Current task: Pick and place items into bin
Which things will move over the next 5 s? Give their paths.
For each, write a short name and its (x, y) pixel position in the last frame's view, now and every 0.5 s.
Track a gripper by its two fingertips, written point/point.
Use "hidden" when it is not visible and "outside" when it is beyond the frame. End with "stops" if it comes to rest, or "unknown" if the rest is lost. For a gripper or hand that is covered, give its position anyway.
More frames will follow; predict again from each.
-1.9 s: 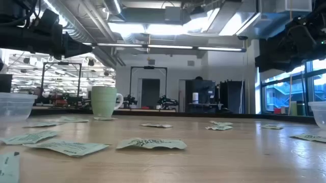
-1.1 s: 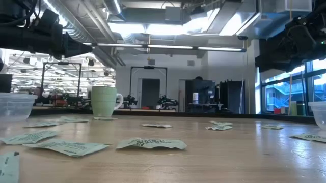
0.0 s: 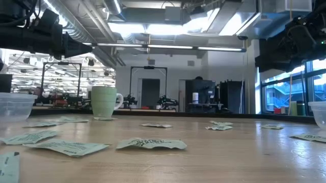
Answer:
green sweetener packet: (272, 127) (272, 127) (272, 127) (272, 127) (272, 127) (272, 127) (272, 125) (272, 123) (267, 113) (287, 96) (325, 76)
robot's right gripper: (255, 60)/(255, 65) (255, 60)/(255, 65) (253, 49)/(254, 56) (247, 42)/(247, 47) (238, 60)/(242, 63) (254, 103)/(257, 103) (271, 123)/(273, 122) (272, 128)/(273, 127) (269, 126)/(269, 126) (282, 83)/(282, 83) outside

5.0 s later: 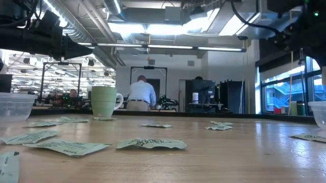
green sweetener packet: (222, 124) (222, 124) (222, 124) (222, 124) (222, 124) (224, 116) (229, 103) (234, 89) hidden hidden hidden
robot's right gripper: outside outside outside (243, 68)/(244, 70) (221, 102)/(223, 103) (226, 125)/(227, 124) (226, 124)/(227, 124) (244, 86)/(244, 86) (322, 71)/(322, 71) outside outside

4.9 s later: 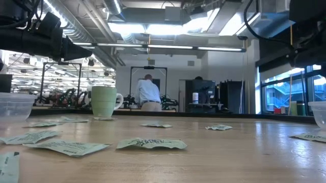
green sweetener packet: (104, 118) (104, 118) (104, 118) (104, 118) (104, 118) (104, 118) (101, 118) (78, 104) (42, 83) (18, 83) (18, 89)
robot's left gripper: (91, 54)/(91, 54) (91, 54)/(91, 54) (87, 29)/(83, 25) (96, 64)/(94, 63) (108, 96)/(106, 97) (102, 118)/(100, 119) (99, 121)/(99, 121) (86, 96)/(86, 96) (39, 79)/(39, 79) (15, 87)/(15, 87) (18, 89)/(17, 89)
robot's right gripper: outside (302, 77)/(311, 80) (253, 36)/(251, 46) (242, 48)/(240, 56) (240, 60)/(239, 66) (240, 60)/(239, 66) (240, 60)/(239, 66) (240, 60)/(238, 66) (230, 64)/(231, 67) stops

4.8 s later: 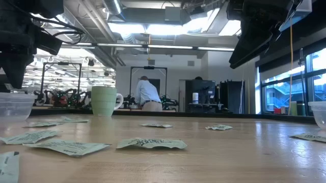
green sweetener packet: (17, 88) (18, 91) (12, 111) stops
green sweetener packet: (72, 120) (72, 120) (72, 120) (72, 120) (72, 120) (72, 119) (71, 112) (55, 102) (36, 93) (20, 87) (16, 96)
robot's left gripper: (18, 89)/(18, 89) (17, 90)/(16, 90) (15, 90)/(14, 89) (67, 81)/(65, 80) (71, 110)/(68, 111) (62, 123)/(60, 124) (58, 119)/(58, 119) (41, 84)/(41, 84) (15, 79)/(15, 79) (8, 87)/(8, 87) (9, 87)/(9, 87)

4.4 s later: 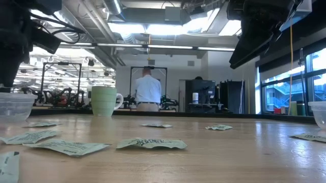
green sweetener packet: (20, 85) (17, 94) (13, 103) (10, 110) stops
green sweetener packet: (43, 125) (43, 125) (43, 125) (43, 125) (43, 125) (43, 125) (42, 125) (40, 111) (16, 91) (6, 89) (4, 100)
robot's left gripper: (8, 87)/(8, 87) (9, 87)/(9, 87) (8, 88)/(8, 88) (21, 83)/(18, 84) (57, 84)/(53, 82) (53, 117)/(46, 118) (45, 127)/(42, 127) (41, 110)/(41, 110) (26, 75)/(26, 75) (4, 93)/(4, 93) (7, 93)/(7, 93)
robot's right gripper: (230, 64)/(231, 68) (230, 64)/(231, 68) (230, 64)/(231, 68) (230, 64)/(231, 68) (228, 66)/(229, 69) (228, 66)/(230, 69) (228, 66)/(230, 69) (228, 66)/(229, 69) (228, 66)/(230, 69) (229, 66)/(230, 70) (245, 63)/(242, 69)

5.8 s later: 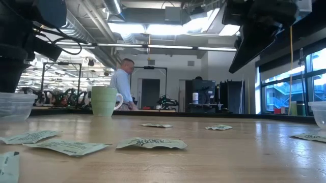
green sweetener packet: (311, 138) (311, 138) (311, 138) (311, 138) (311, 138) (308, 137) (311, 126) hidden hidden hidden hidden
robot's left gripper: (11, 93)/(9, 94) (12, 92)/(11, 93) (80, 47)/(79, 46) (104, 41)/(101, 37) (105, 38)/(102, 34) (104, 39)/(101, 36) (102, 44)/(98, 40) stops
robot's right gripper: (232, 69)/(230, 72) (227, 72)/(225, 74) (263, 51)/(254, 59) outside/(308, 100) outside/(321, 133) (321, 147)/(317, 145) (314, 125)/(314, 125) outside outside outside outside

